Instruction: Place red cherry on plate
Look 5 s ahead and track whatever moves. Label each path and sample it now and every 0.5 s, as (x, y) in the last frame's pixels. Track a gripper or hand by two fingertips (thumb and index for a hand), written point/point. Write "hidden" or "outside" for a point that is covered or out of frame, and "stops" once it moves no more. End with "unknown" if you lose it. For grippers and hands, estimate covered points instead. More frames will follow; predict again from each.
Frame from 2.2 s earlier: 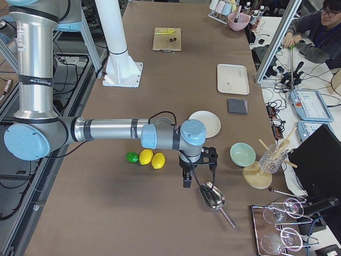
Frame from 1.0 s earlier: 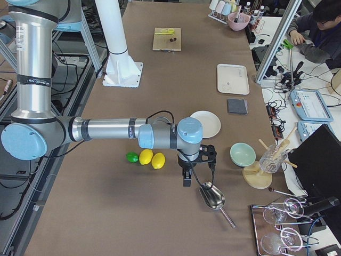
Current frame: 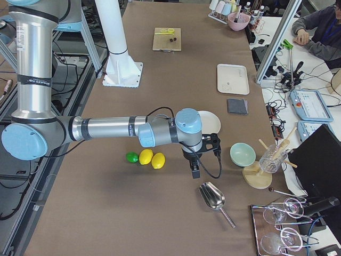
white round plate: (205, 124) (205, 124) (204, 124) (204, 124) (204, 124) (203, 124) (204, 121) (208, 106) (195, 83) (186, 71) (184, 70)
hand on the left: (306, 37)/(304, 43) (307, 32)/(305, 37) (307, 29)/(306, 34) (306, 33)/(306, 38) (304, 37)/(305, 41) (302, 39)/(305, 43) stops
hand on the right: (298, 37)/(294, 40) (301, 32)/(296, 35) (303, 30)/(297, 33) (301, 35)/(295, 36) (299, 39)/(294, 40) (297, 42)/(293, 43) stops
robot's left gripper: outside outside (193, 2)/(191, 3) (194, 2)/(192, 3) (196, 2)/(193, 3) stops
robot's right gripper: (193, 156)/(196, 175) (197, 134)/(198, 151) (198, 123)/(197, 137) (206, 123)/(206, 135) (205, 131)/(205, 139) (203, 134)/(202, 141) (202, 136)/(202, 137) (205, 116)/(204, 116) (191, 88)/(191, 89) (177, 78)/(177, 78) (181, 77)/(180, 79)

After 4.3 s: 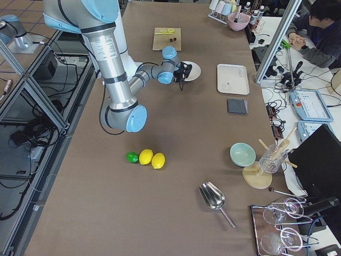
dark red cherry: (171, 40) (171, 40) (171, 40) (171, 40) (171, 40) (171, 40) (171, 40) (172, 41) (175, 45) (177, 49) (179, 56)
dark red cherry: (175, 39) (175, 39) (175, 39) (175, 39) (175, 39) (175, 39) (175, 39) (176, 40) (179, 44) (181, 48) (183, 55)
robot's left gripper: (197, 1)/(195, 3) (197, 1)/(194, 3) (195, 2)/(193, 4) (187, 13)/(185, 15) (180, 28)/(178, 31) (175, 36)/(173, 40) (174, 38)/(172, 42) (173, 40)/(173, 41) (174, 39)/(173, 39) (178, 46)/(178, 47) (184, 60)/(184, 61)
robot's right gripper: (182, 80)/(182, 81) (176, 78)/(176, 78) (191, 73)/(188, 80) (206, 76)/(203, 88) (209, 100)/(210, 114) (205, 115)/(207, 130) (204, 118)/(206, 133) (204, 119)/(206, 134) (204, 119)/(206, 135) (200, 129)/(200, 145) (189, 144)/(189, 162)

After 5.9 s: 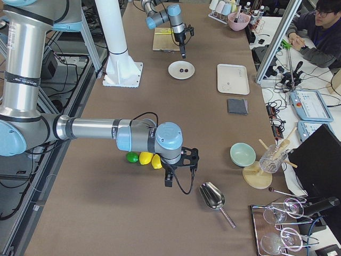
robot's left gripper: (185, 53)/(184, 58) (194, 30)/(194, 37) (203, 3)/(200, 9) outside outside outside outside stops

